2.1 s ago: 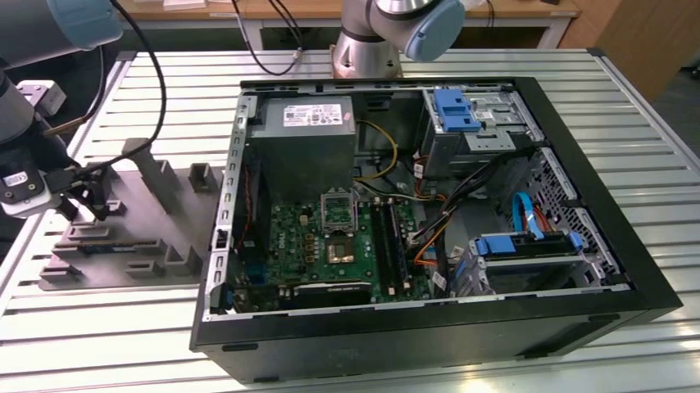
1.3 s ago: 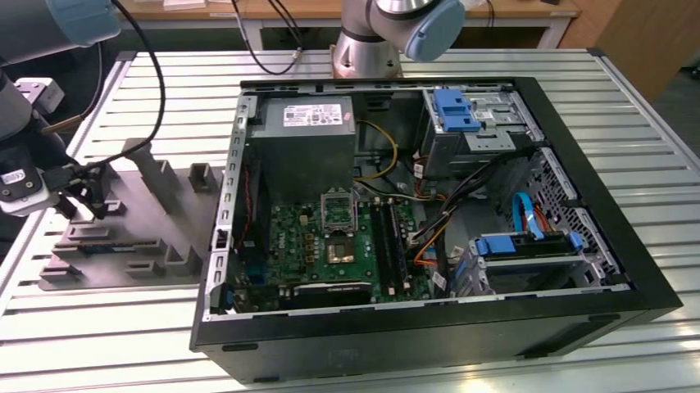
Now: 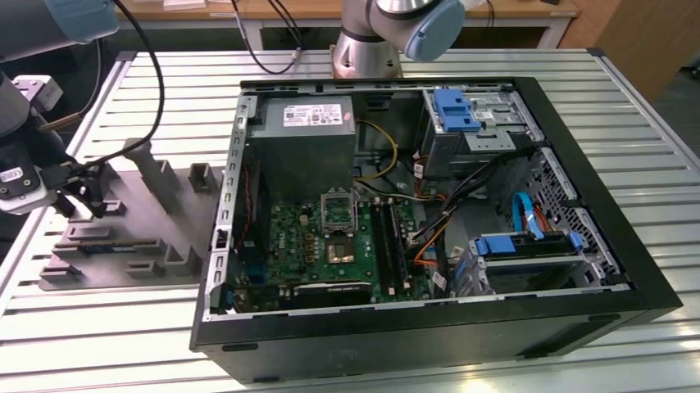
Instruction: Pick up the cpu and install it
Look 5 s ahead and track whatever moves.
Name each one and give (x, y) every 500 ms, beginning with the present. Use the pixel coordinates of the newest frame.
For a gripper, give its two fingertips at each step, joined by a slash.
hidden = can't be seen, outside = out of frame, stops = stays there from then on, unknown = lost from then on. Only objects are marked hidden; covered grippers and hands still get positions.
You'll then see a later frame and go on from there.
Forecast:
silver square CPU chip: (82, 211) (81, 210) (80, 210) (80, 209) (79, 209) (79, 209) (78, 208) (76, 206) (74, 205) stops
gripper: (107, 222)/(81, 223) (106, 222)/(80, 222) (106, 221)/(80, 222) (105, 220)/(79, 221) (104, 220)/(78, 220) (104, 219)/(78, 220) (103, 218)/(77, 219) (101, 217)/(75, 217) (100, 215)/(73, 216) stops

